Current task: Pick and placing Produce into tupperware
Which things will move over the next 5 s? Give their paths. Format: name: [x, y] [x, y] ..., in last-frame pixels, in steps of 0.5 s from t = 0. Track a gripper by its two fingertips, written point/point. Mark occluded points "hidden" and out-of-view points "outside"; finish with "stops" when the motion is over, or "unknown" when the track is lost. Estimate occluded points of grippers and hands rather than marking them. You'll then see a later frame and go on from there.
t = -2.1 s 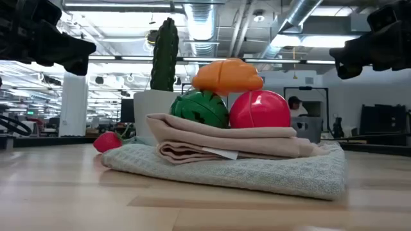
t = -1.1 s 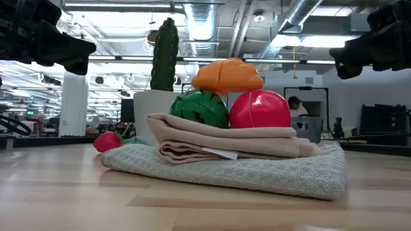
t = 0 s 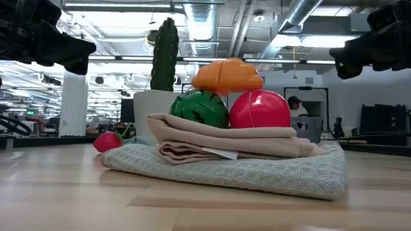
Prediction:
robot's left gripper: [95, 51]/[95, 51] [96, 32]/[96, 32] [97, 11]/[97, 11] [102, 16]/[102, 16] [103, 19]/[103, 19] [104, 40]/[104, 40] [102, 56]/[102, 56] stops
robot's right gripper: [345, 45]/[330, 53] [346, 16]/[331, 31] [321, 25]/[317, 36] outside/[309, 1] outside/[278, 1] [265, 7]/[266, 23] [260, 16]/[266, 53] [241, 4]/[247, 45] [217, 8]/[224, 48] [219, 21]/[226, 58] [227, 49]/[236, 75]

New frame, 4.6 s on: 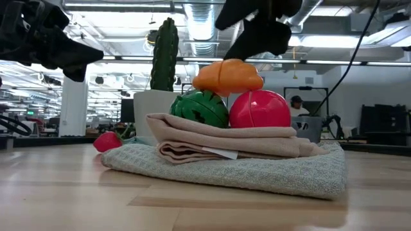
robot's right gripper: [221, 29]/[228, 62] [224, 48]/[234, 75] [233, 58]/[241, 86] [221, 63]/[237, 90] [220, 85]/[240, 102] [227, 96]/[247, 108] [219, 97]/[235, 107] [227, 111]/[241, 117] [228, 135]/[242, 136] [230, 146]/[242, 144] [232, 146]/[240, 145]

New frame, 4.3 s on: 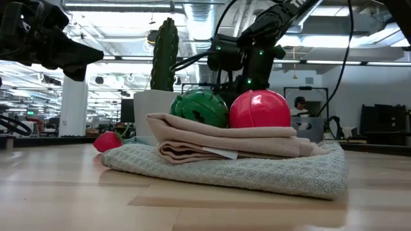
robot's right gripper: [230, 147]/[243, 145] [231, 146]/[240, 145] [234, 146]/[239, 145] [225, 132]/[228, 133] [243, 102]/[246, 102] [274, 81]/[277, 82] [287, 108]/[291, 109] [279, 109]/[288, 110] [273, 104]/[281, 106] [269, 90]/[266, 91] [262, 81]/[255, 82]

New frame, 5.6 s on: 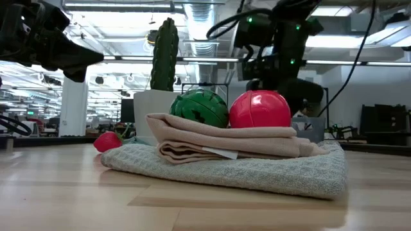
robot's right gripper: [271, 136]/[260, 130] [282, 148]/[268, 141] [289, 149]/[274, 142] [288, 148]/[275, 142] [285, 148]/[275, 143] [283, 146]/[275, 143] [277, 142]/[269, 140] [264, 120]/[260, 119] [266, 115]/[265, 115] [258, 118]/[251, 118] [263, 145]/[255, 141]

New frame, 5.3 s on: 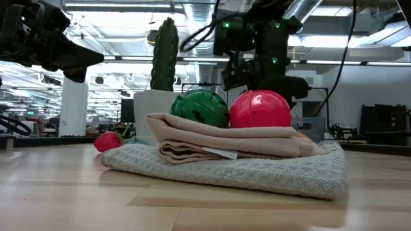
orange toy croissant: [293, 142] hidden hidden hidden [296, 140] [293, 129] [287, 112] [281, 100] [278, 96] hidden hidden
robot's right gripper: [267, 143]/[258, 138] [286, 143]/[276, 139] [300, 152]/[288, 146] [300, 158]/[289, 152] [299, 157]/[289, 152] [294, 143]/[284, 139] [288, 121]/[280, 117] [279, 109]/[274, 106] [279, 103]/[279, 102] [274, 101]/[275, 101] [255, 86]/[252, 89]

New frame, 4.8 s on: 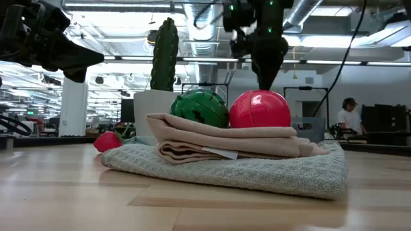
robot's left gripper: [102, 61]/[102, 61] [102, 61]/[102, 61] [102, 61]/[102, 61] [102, 61]/[102, 61] [102, 61]/[102, 61] [102, 61]/[102, 61] [103, 22]/[103, 22] [107, 61]/[107, 61] [102, 65]/[102, 65] [106, 76]/[106, 76] [114, 87]/[114, 87]
robot's right gripper: [264, 94]/[263, 96] [245, 78]/[240, 83] [245, 93]/[242, 98] [240, 108]/[240, 112] [235, 118]/[236, 121] [193, 91]/[196, 97] [183, 81]/[186, 87] [177, 74]/[185, 85] [168, 57]/[182, 69] [170, 49]/[186, 63] [174, 13]/[188, 26]

